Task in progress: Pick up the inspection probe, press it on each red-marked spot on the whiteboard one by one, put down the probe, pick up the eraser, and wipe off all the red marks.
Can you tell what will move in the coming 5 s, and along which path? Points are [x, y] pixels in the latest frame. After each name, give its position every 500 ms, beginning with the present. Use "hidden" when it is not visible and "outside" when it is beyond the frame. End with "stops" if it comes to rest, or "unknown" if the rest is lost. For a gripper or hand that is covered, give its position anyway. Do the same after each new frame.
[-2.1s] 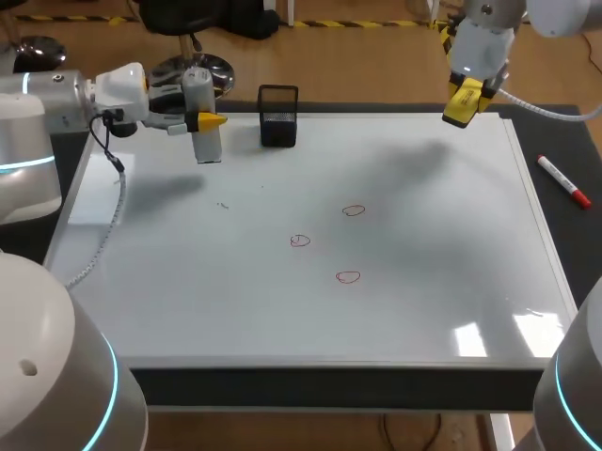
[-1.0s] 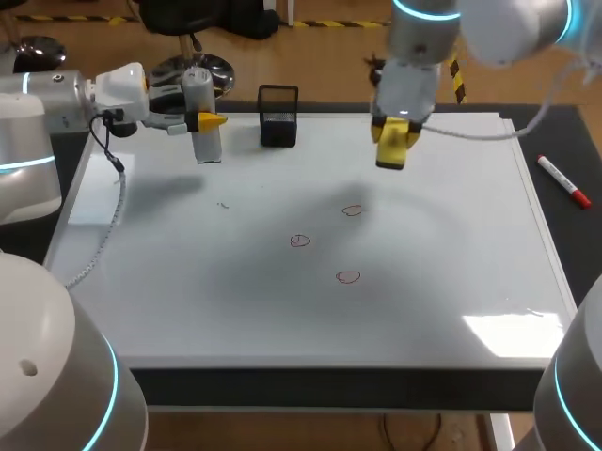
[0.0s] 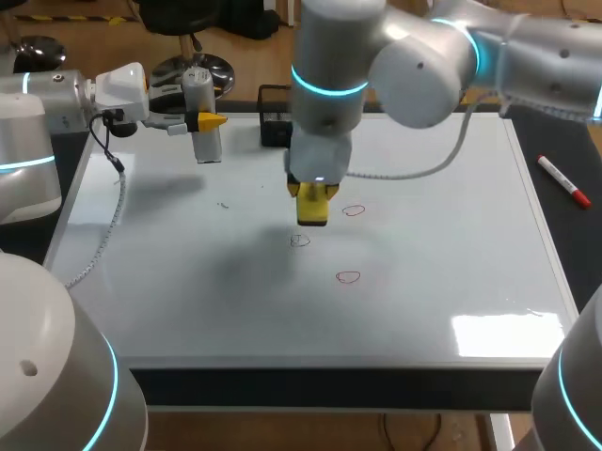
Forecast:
yellow whiteboard eraser: [312, 200] [300, 225] [296, 230] [291, 235] [290, 240] [303, 241] [311, 242] [322, 226] [338, 185] [327, 185] [307, 212]
robot's right gripper: [313, 194] [300, 217] [290, 229] [286, 230] [290, 235] [304, 237] [315, 239] [313, 223] [334, 172] [331, 175] [307, 205]

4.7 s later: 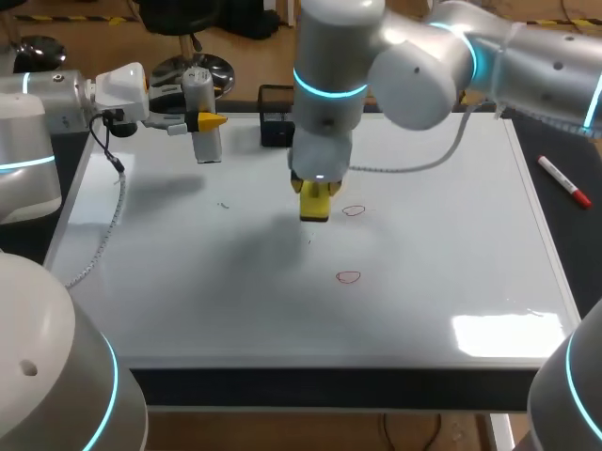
yellow whiteboard eraser: [315, 196] [301, 222] [301, 239] [302, 248] [309, 251] [319, 251] [325, 235] [331, 199] [358, 166] [389, 141] [404, 129]
robot's right gripper: [316, 189] [302, 215] [300, 232] [302, 243] [310, 246] [321, 247] [319, 232] [328, 193] [360, 160] [393, 136] [409, 122]

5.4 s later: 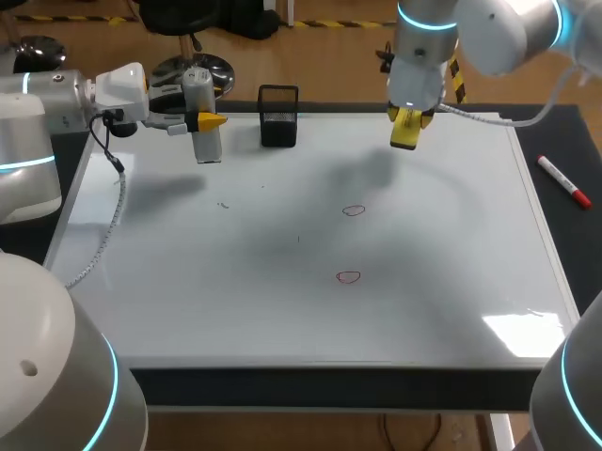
yellow whiteboard eraser: [407, 125] [415, 123] [430, 120] [442, 116] stops
gray inspection probe: [203, 116] [203, 116] [203, 116] [203, 116] [203, 116] [204, 116] [235, 119] [272, 128] [307, 142] [337, 155] [349, 164]
robot's left gripper: [216, 103] [216, 103] [216, 103] [216, 103] [216, 103] [217, 102] [248, 105] [287, 119] [327, 132] [356, 145] [366, 154]
robot's right gripper: [410, 121] [418, 119] [434, 116] [447, 113] stops

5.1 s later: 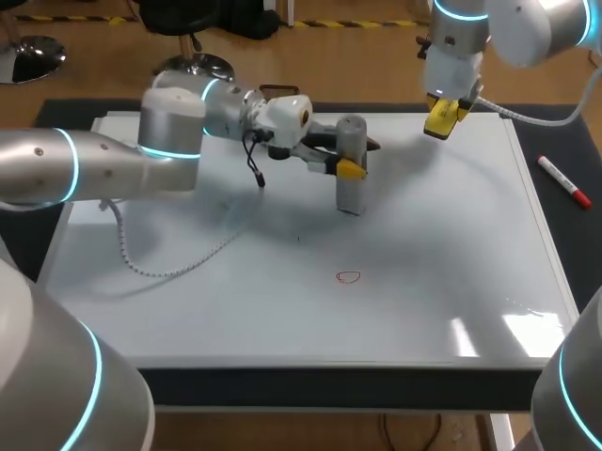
yellow whiteboard eraser: [444, 116] [444, 116] [444, 116] [444, 116] [444, 116] [444, 116] [444, 116] [444, 116] [444, 116] [444, 116] [426, 125]
gray inspection probe: [351, 165] [355, 171] [355, 171] [355, 171] [349, 152] [326, 132] [279, 116] [232, 108] [211, 108] stops
robot's left gripper: [367, 155] [371, 162] [372, 162] [371, 162] [369, 144] [343, 124] [293, 104] [244, 96] [222, 96] stops

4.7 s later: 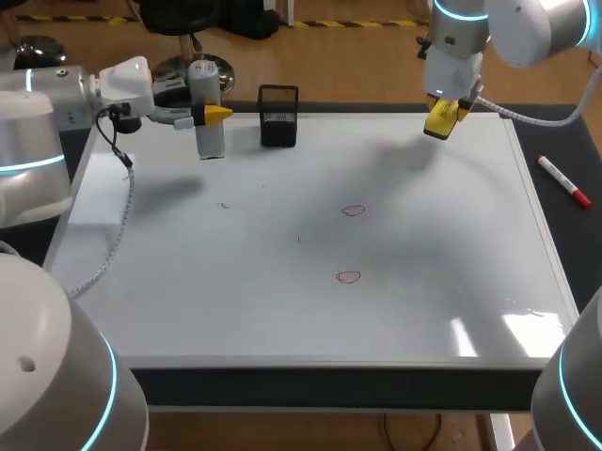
yellow whiteboard eraser: [444, 116] [414, 131] [384, 147] [356, 163] [341, 179] [337, 197] [336, 203] [337, 205] [343, 208] [355, 210] [366, 213]
robot's right gripper: [449, 112] [426, 122] [387, 140] [357, 157] [342, 175] [337, 195] [336, 202] [337, 205] [342, 206] [354, 210] [368, 212]

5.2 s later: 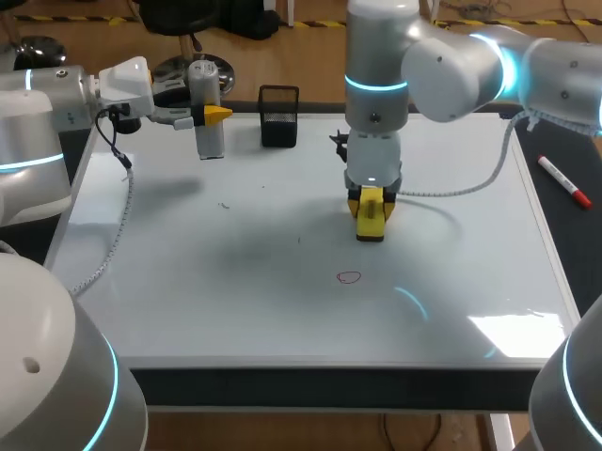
yellow whiteboard eraser: [371, 214] [377, 215] [380, 207] [391, 176] [407, 137] [420, 118] [428, 114] stops
gray inspection probe: [207, 109] [207, 109] [207, 109] [207, 109] [207, 109] [207, 109] [207, 109] [207, 109] [207, 109] [236, 121] [272, 136]
robot's left gripper: [220, 96] [220, 96] [220, 96] [220, 96] [220, 96] [220, 96] [220, 96] [220, 96] [220, 96] [226, 96] [266, 108]
robot's right gripper: [373, 214] [379, 215] [380, 207] [392, 173] [410, 131] [424, 113] [431, 109] stops

